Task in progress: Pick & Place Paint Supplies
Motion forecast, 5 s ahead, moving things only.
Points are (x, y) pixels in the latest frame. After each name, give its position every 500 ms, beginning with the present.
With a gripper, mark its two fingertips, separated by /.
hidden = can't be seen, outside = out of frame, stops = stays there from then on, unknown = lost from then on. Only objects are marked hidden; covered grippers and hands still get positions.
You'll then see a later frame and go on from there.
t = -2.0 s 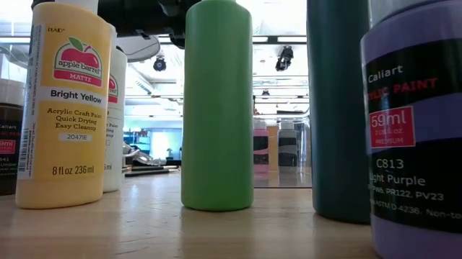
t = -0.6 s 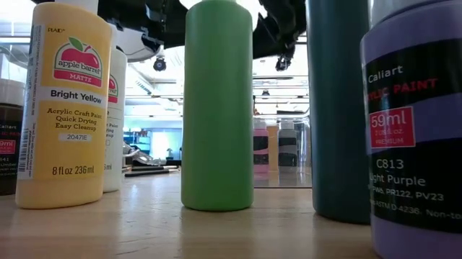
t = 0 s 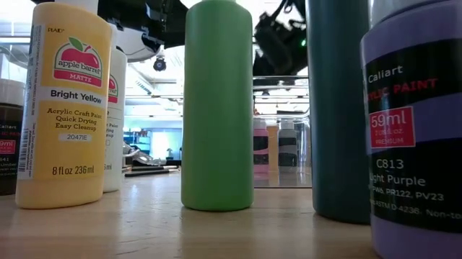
right gripper: (227, 97)/(238, 97) (231, 115)/(242, 115) (233, 122)/(245, 122) (234, 122)/(247, 122) outside outside outside outside outside outside outside

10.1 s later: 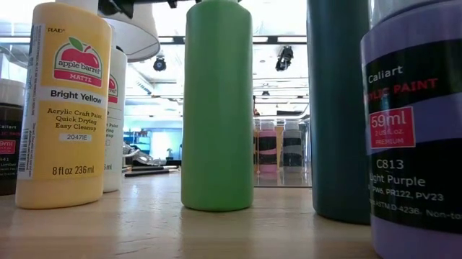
magenta paint bottle: hidden hidden hidden hidden hidden hidden hidden hidden (284, 62) (283, 85) (280, 124)
right gripper: outside outside outside outside outside outside outside outside (282, 40)/(289, 44) (278, 63)/(286, 66) (272, 102)/(279, 104)

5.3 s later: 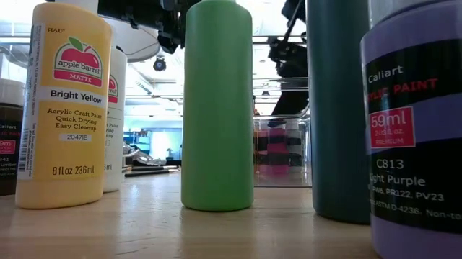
magenta paint bottle: (278, 147) (280, 148) (279, 141) (281, 117) (281, 124) (281, 130) (281, 137) (280, 139) (278, 141) (277, 144) (281, 146)
right gripper: (269, 125)/(275, 127) (271, 127)/(278, 128) (271, 119)/(276, 119) (273, 94)/(279, 96) (272, 102)/(278, 103) (272, 109)/(278, 110) (271, 117)/(277, 117) (270, 119)/(276, 119) (269, 121)/(275, 122) (268, 124)/(274, 125) (270, 127)/(277, 128)

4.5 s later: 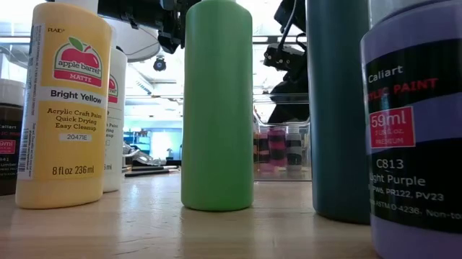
magenta paint bottle: (277, 144) (281, 146) (284, 147) stops
right gripper: (268, 124)/(274, 125) (270, 127)/(277, 128) (272, 128)/(278, 129) (272, 125)/(280, 128) (270, 116)/(287, 118) (268, 106)/(295, 109) (278, 96)/(292, 97) (279, 88)/(284, 90) (257, 99)/(263, 100) (244, 111)/(250, 112) (238, 109)/(246, 110)

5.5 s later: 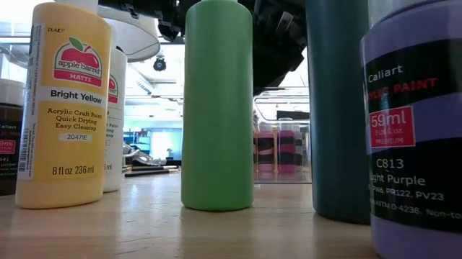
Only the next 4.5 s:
right gripper: (235, 102)/(243, 104) (235, 87)/(243, 88) (261, 59)/(266, 62) outside outside outside outside outside outside outside

